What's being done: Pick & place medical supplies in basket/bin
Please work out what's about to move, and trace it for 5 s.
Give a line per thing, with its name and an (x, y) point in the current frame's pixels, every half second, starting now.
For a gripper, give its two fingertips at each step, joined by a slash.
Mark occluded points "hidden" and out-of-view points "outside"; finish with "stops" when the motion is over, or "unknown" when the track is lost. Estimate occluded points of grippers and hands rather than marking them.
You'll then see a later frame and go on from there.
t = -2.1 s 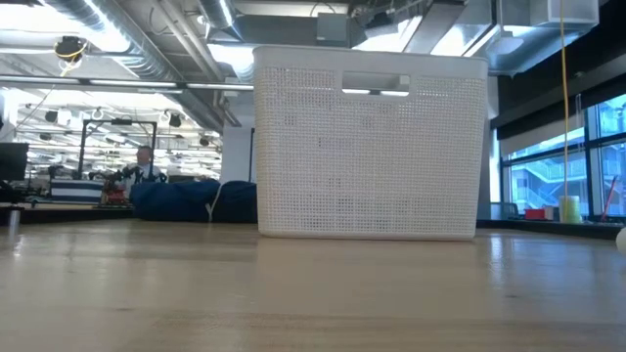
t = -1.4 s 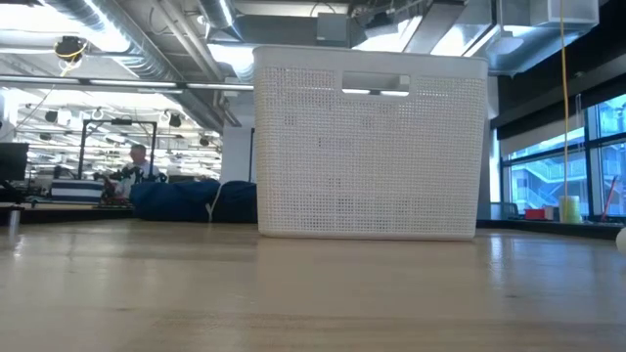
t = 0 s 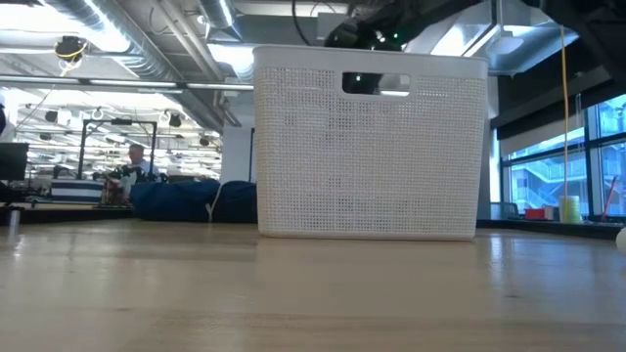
robot's left gripper: outside (217, 7)/(221, 4) (225, 28)/(228, 27) (223, 34)/(227, 34) (223, 35)/(227, 35) (223, 36)/(226, 35) (216, 39)/(215, 31) (172, 19)/(164, 1) (8, 51)/outside outside outside
robot's right gripper: (326, 136)/(332, 137) (342, 159)/(346, 160) (352, 183)/(356, 184) (352, 191)/(356, 192) (350, 191)/(355, 191) (351, 164)/(357, 166) (313, 95)/(321, 102) (273, 33)/(282, 51) outside outside outside

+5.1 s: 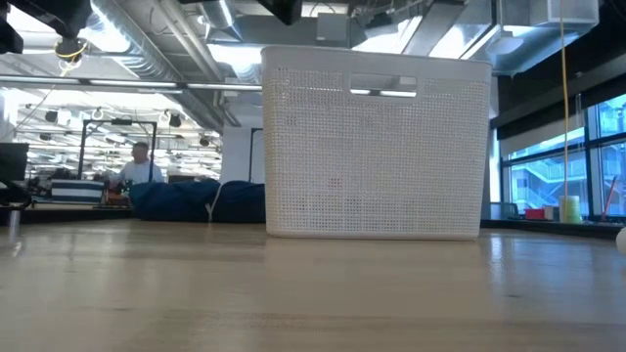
robot's right gripper: outside outside outside/(197, 16) outside/(196, 15) outside/(196, 15) outside/(195, 14) outside/(195, 14) outside/(224, 28) outside outside outside

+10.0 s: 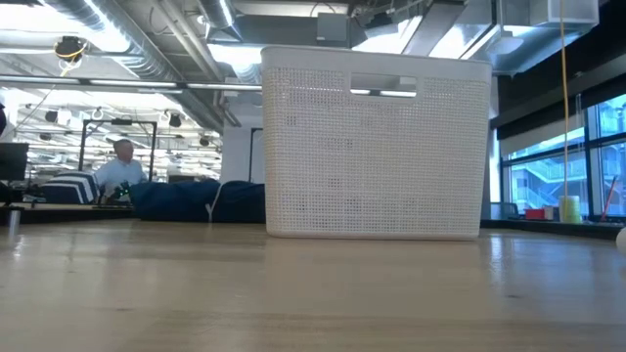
orange pill bottle: hidden hidden hidden hidden hidden hidden hidden hidden (297, 20) (306, 49) hidden
robot's left gripper: outside outside outside outside outside outside outside outside (297, 19)/(298, 2) (310, 87)/(315, 79) (308, 134)/(314, 132)
robot's right gripper: outside outside outside outside outside outside outside outside outside (394, 11)/(404, 30) outside/(426, 3)

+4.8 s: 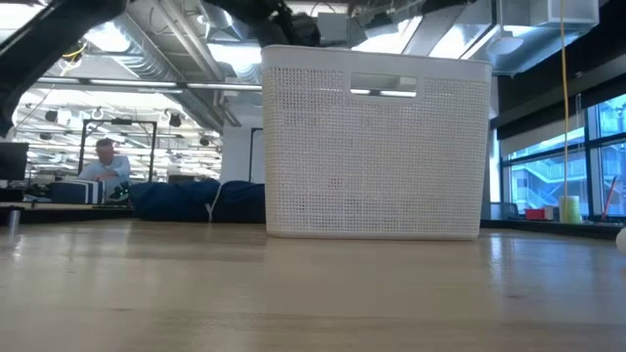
white perforated plastic basket: (376, 144) (375, 144) (375, 144) (372, 143) (360, 142) (347, 141) stops
robot's left gripper: (310, 119)/(317, 115) (308, 149)/(313, 147) (314, 154)/(312, 155) (316, 153)/(308, 156) (310, 162)/(301, 164) (300, 180)/(289, 182) (307, 182)/(296, 185) (309, 181)/(299, 185) (309, 181)/(298, 185) (303, 154)/(295, 160) (314, 58)/(314, 46)
robot's right gripper: outside/(418, 4) outside/(426, 13) (415, 0)/(424, 17) outside/(424, 16) (419, 4)/(427, 20) (419, 4)/(428, 20) (419, 4)/(428, 21) (420, 6)/(429, 21) (420, 6)/(429, 21) (421, 6)/(429, 22) outside/(427, 19)

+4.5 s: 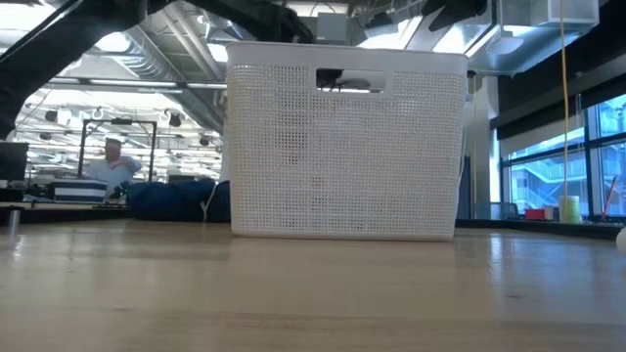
white bottle: (624, 242) (624, 242) (624, 242) (624, 242) (624, 242) (618, 227) (571, 118) (523, 9) hidden hidden hidden
robot's left gripper: (303, 154)/(295, 160) (314, 58)/(314, 46) (265, 11)/outside (233, 12)/outside stops
robot's right gripper: (421, 6)/(429, 22) outside/(427, 19) (457, 17)/(484, 39) (540, 8)/(585, 22) (576, 77)/outside (600, 198)/outside outside (493, 18)/(498, 24) outside (348, 108)/(348, 108) (355, 171)/(355, 171)

